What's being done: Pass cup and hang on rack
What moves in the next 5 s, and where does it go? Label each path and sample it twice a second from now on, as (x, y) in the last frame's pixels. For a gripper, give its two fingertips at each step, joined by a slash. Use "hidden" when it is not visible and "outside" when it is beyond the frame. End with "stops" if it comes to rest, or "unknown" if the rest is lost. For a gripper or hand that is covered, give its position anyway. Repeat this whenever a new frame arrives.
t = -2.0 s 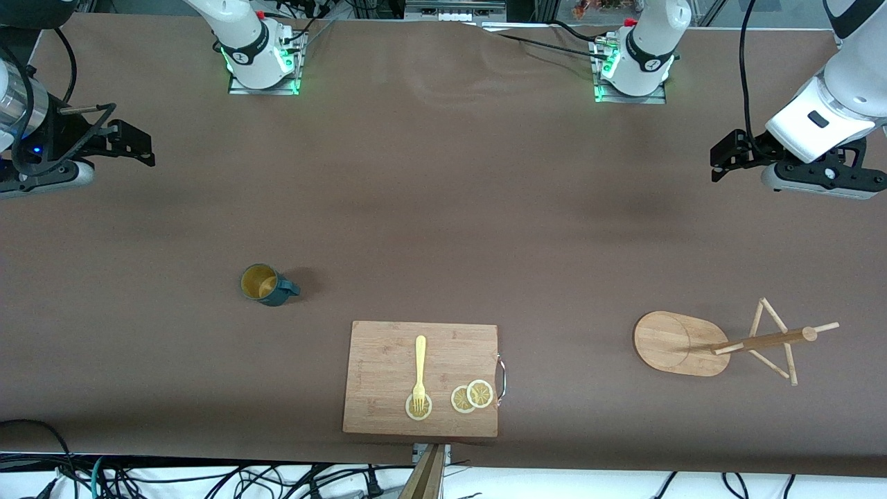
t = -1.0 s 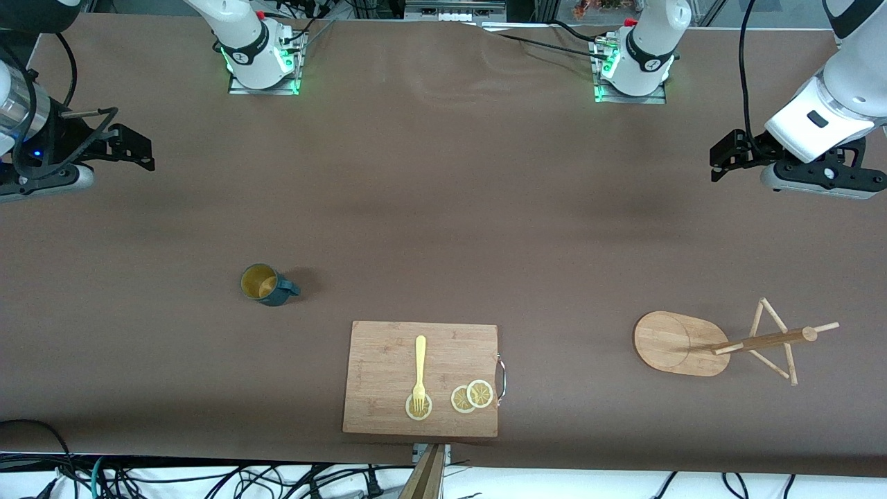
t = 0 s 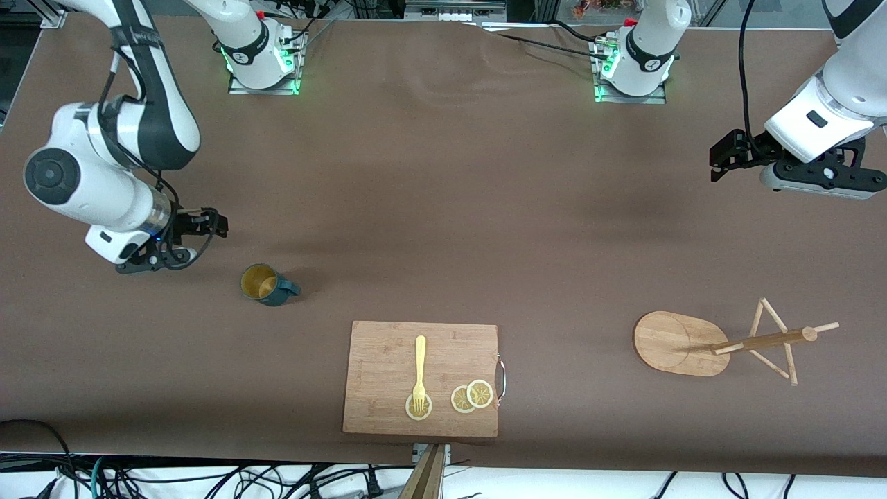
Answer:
teal cup with yellow inside: (268, 284) (268, 284) (268, 284) (268, 284) (269, 284) (283, 281) (357, 263) (447, 235) (492, 218) (500, 217) (500, 218)
robot's right gripper: (179, 240)/(220, 233) (191, 262)/(230, 255) (208, 282)/(245, 277) (219, 283)/(246, 281) (235, 283)/(244, 282) (252, 283)/(254, 283) (321, 267)/(323, 267) (423, 235)/(424, 235) (479, 212)/(481, 212) (478, 213)/(485, 213) (467, 214)/(494, 215)

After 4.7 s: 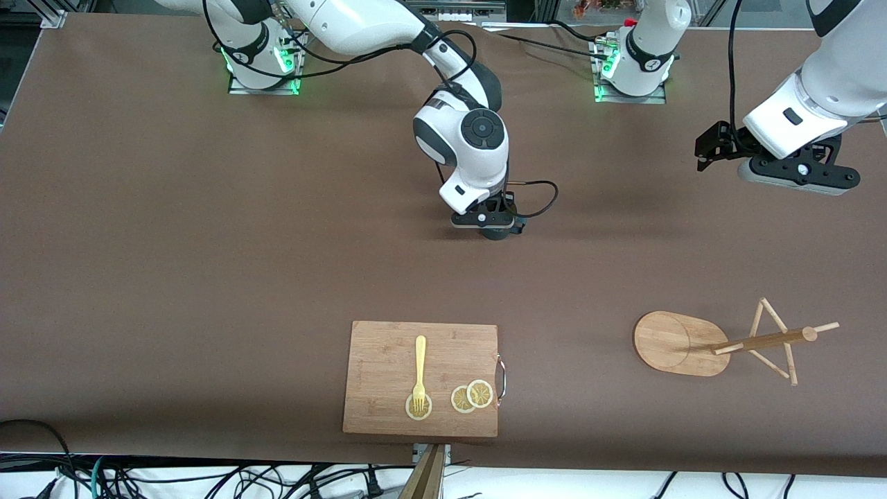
robot's left gripper: (701, 166)/(756, 175) (698, 161)/(752, 170) (664, 146)/(710, 169) (630, 160)/(657, 198) (607, 184)/(622, 226) (573, 208)/(575, 249) (560, 223)/(556, 261) (540, 221)/(536, 257) (532, 217)/(529, 251) (519, 223)/(517, 240) (516, 226)/(516, 233)
robot's right gripper: (476, 214)/(487, 214) (453, 212)/(492, 215) (340, 235)/(384, 247) (194, 228)/(242, 237) (87, 158)/(140, 162) (76, 162)/(132, 154) (84, 156)/(140, 155) (78, 158)/(134, 156) (80, 160)/(136, 157) (74, 164)/(130, 163) (74, 165)/(129, 163)

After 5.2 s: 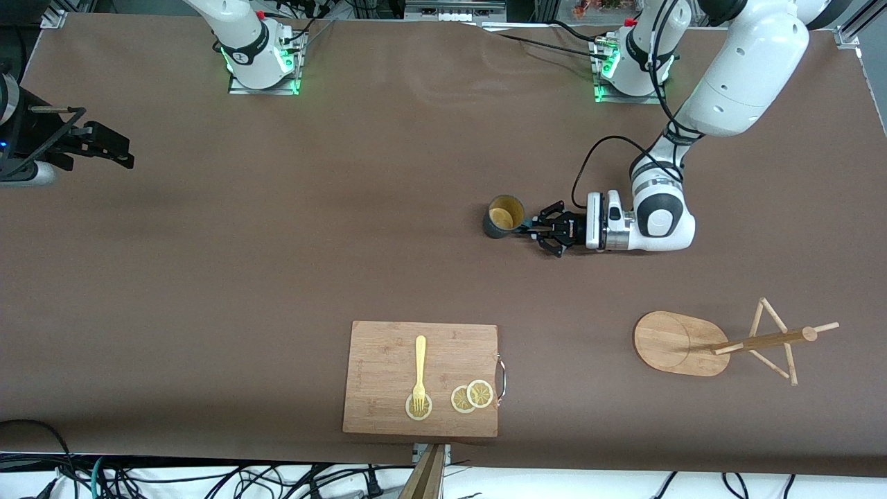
teal cup with yellow inside: (504, 216) (530, 225) (590, 223) (645, 220) (692, 224) (737, 241) (750, 265) (754, 280) (757, 293) (761, 307) (756, 312)
robot's left gripper: (521, 226)/(520, 233) (544, 227)/(543, 236) (606, 222)/(605, 231) (666, 212)/(663, 219) (711, 211)/(706, 216) (749, 225)/(742, 228) (766, 246)/(758, 247) (763, 267)/(755, 267) (770, 281)/(761, 281) (771, 285)/(763, 286) (783, 287)/(761, 287)

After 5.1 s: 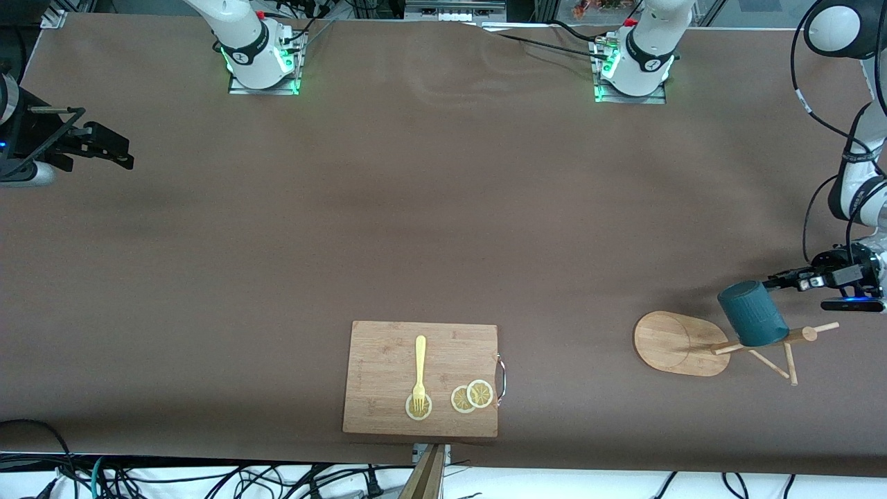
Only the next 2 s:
robot's left gripper: (795, 286)/(765, 287) (809, 261)/(784, 265) (800, 227)/(805, 234) (733, 211)/(775, 227) (706, 208)/(760, 227)

